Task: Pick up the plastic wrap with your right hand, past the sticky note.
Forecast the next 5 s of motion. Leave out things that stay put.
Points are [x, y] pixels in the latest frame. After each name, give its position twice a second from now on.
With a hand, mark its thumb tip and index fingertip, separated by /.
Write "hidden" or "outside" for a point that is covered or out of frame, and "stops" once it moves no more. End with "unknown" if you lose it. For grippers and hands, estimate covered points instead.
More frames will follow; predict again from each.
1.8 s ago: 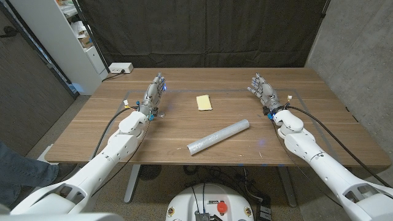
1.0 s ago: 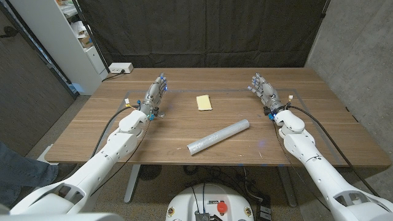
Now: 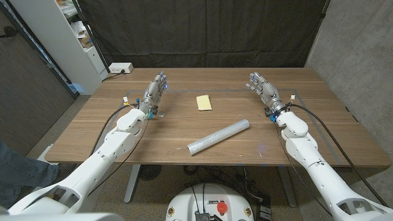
right robot hand: [246, 85]/[254, 72] [247, 84]/[253, 72] [247, 83]/[252, 72] [247, 83]/[252, 73] [247, 83]/[251, 73] [246, 82]/[250, 72] [245, 82]/[248, 72] [244, 83]/[246, 73] [243, 84]/[244, 75] [242, 86]/[242, 77] [240, 87]/[240, 79]

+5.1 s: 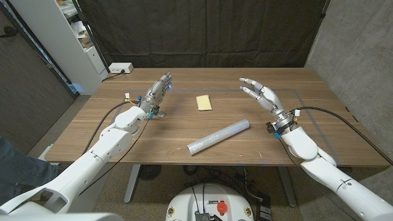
right robot hand: [239, 87]/[239, 79] [237, 90]/[236, 80] [236, 93]/[234, 81] [236, 96]/[233, 83] [235, 100]/[232, 86] [233, 104]/[231, 89] [232, 107]/[229, 92] [230, 111]/[226, 96] [227, 116]/[224, 99] [225, 119]/[222, 102] [224, 122]/[219, 105]

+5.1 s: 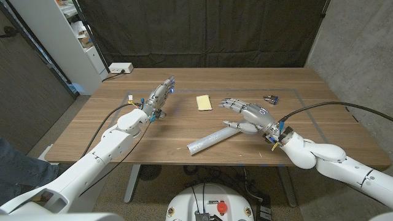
right robot hand: [223, 122]/[219, 106] [222, 125]/[216, 109] [221, 128]/[214, 111] [221, 131]/[214, 113] [223, 134]/[214, 116] [224, 137]/[214, 118] [225, 138]/[213, 119] [225, 139]/[213, 121] [225, 140]/[213, 122] stops

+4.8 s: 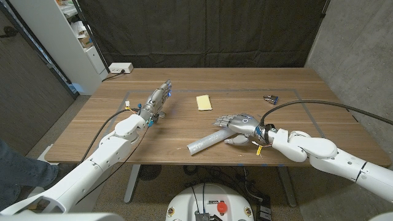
roll of plastic wrap: [219, 137] [219, 137] [219, 137] [219, 137] [219, 137] [218, 135] [218, 133] [218, 132] [217, 130] [218, 128] [219, 125]
right robot hand: [224, 141]/[213, 124] [224, 141]/[214, 125] [224, 141]/[215, 126] [225, 140]/[216, 127] [223, 140]/[216, 128] [224, 139]/[218, 128] [224, 138]/[219, 127] [223, 137]/[219, 125] [223, 136]/[219, 124] [223, 134]/[220, 122] [223, 130]/[220, 118]

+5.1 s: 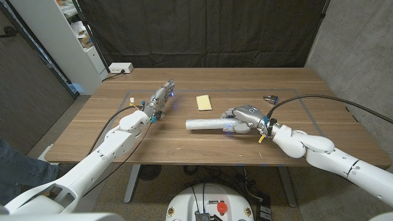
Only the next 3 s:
roll of plastic wrap: [219, 124] [219, 121] [219, 118] [219, 116] [219, 113] [220, 109] [220, 105]
right robot hand: [223, 130]/[220, 118] [223, 127]/[222, 115] [223, 124]/[222, 112] [224, 121]/[222, 110] [225, 118]/[223, 107] [225, 115]/[224, 104] [225, 111]/[225, 100]

